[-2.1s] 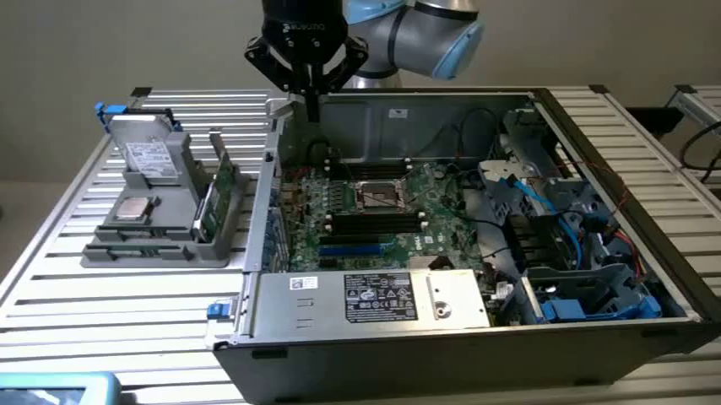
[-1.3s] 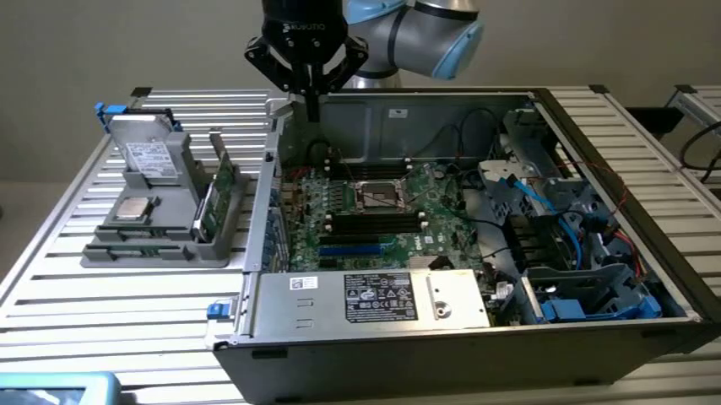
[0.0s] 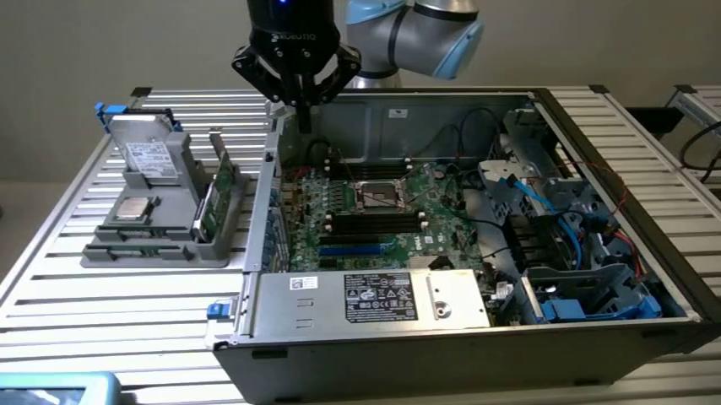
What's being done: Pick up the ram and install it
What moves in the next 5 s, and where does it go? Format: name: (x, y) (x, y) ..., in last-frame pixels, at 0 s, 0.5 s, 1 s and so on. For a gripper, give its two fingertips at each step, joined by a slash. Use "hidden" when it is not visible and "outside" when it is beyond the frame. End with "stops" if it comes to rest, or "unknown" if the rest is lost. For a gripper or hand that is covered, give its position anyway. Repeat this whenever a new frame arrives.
gripper: (308, 129)/(307, 129) (297, 133)/(296, 133) (280, 137)/(280, 137) (260, 141)/(260, 141) (239, 144)/(239, 144) (218, 146)/(218, 146) (204, 148)/(203, 148) (189, 150)/(188, 150) (173, 153)/(172, 153) (159, 156)/(158, 156) (150, 162)/(149, 162)

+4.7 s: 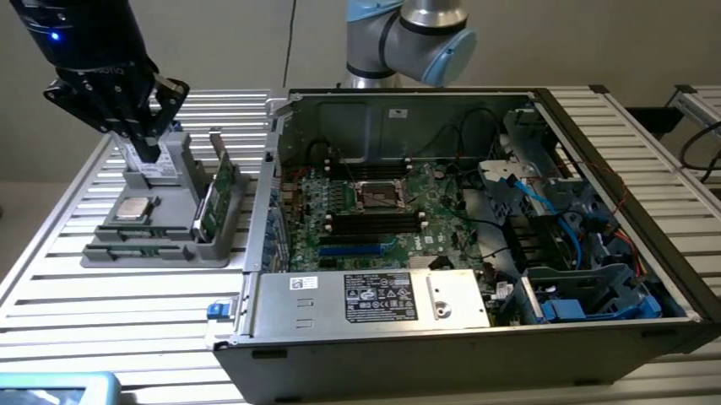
gripper: (154, 158)/(154, 158) (148, 164)/(147, 164) (141, 170)/(140, 170) (134, 176)/(133, 176) (132, 180)/(131, 180) (133, 179)/(133, 179) (134, 178)/(133, 178) (131, 177)/(131, 177) stops

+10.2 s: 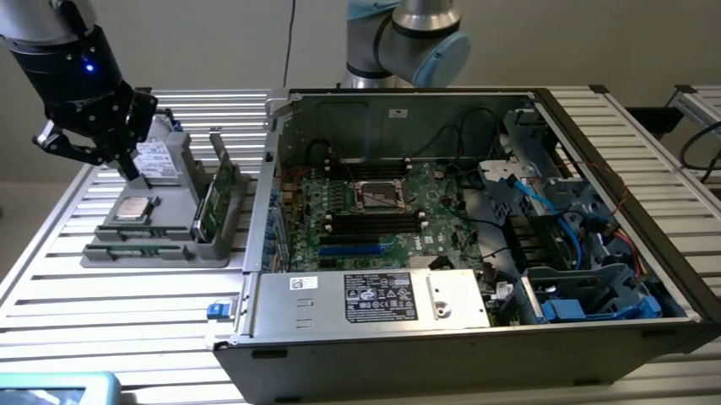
gripper: (130, 177)/(130, 177) (130, 177)/(130, 177) (130, 177)/(130, 177) (130, 178)/(130, 178) (131, 178)/(130, 178) (131, 178)/(130, 179) (131, 179)/(131, 179) (131, 179)/(131, 179) (131, 178)/(130, 179) (131, 173)/(123, 185) (130, 174)/(118, 191)

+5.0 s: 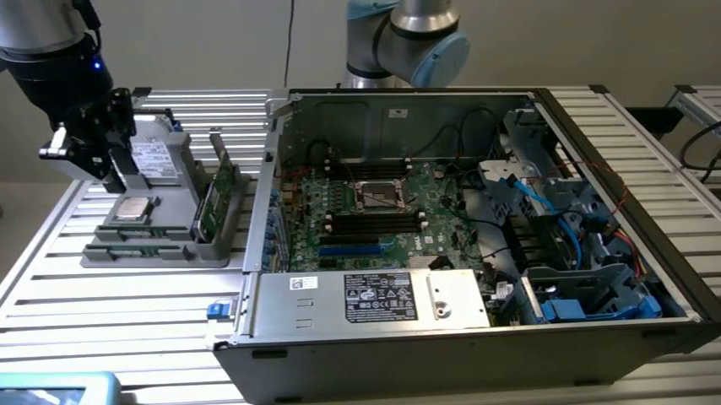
gripper: (130, 174)/(118, 191) (132, 179)/(120, 196) (133, 187)/(122, 204) (134, 194)/(123, 212) (136, 200)/(125, 218) (137, 205)/(127, 223) (136, 213)/(126, 231) (135, 219)/(124, 238) (132, 223)/(122, 241) (135, 226)/(125, 245) (138, 230)/(129, 248)

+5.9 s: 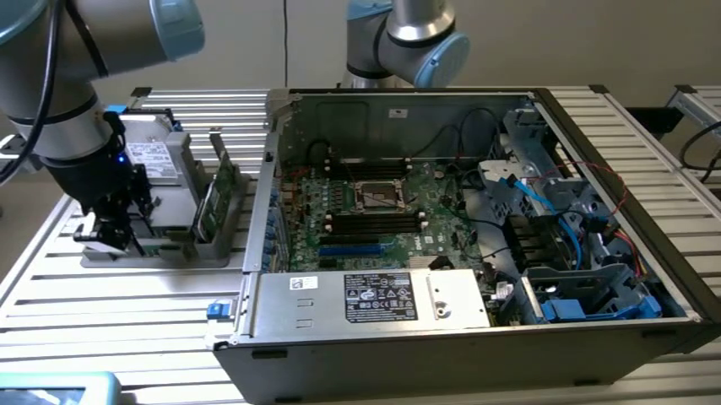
green RAM stick: (136, 252) (136, 252) (136, 252) (136, 252) (136, 252) (136, 252) (136, 252) (130, 243) (122, 232) (115, 221) (107, 210)
gripper: (145, 237)/(136, 255) (147, 236)/(138, 254) (149, 236)/(140, 254) (150, 238)/(141, 256) (151, 240)/(142, 258) (151, 242)/(143, 258) (149, 247)/(146, 252) (143, 242)/(142, 243) (137, 232)/(136, 233) (130, 221)/(129, 223) (122, 210)/(122, 211)

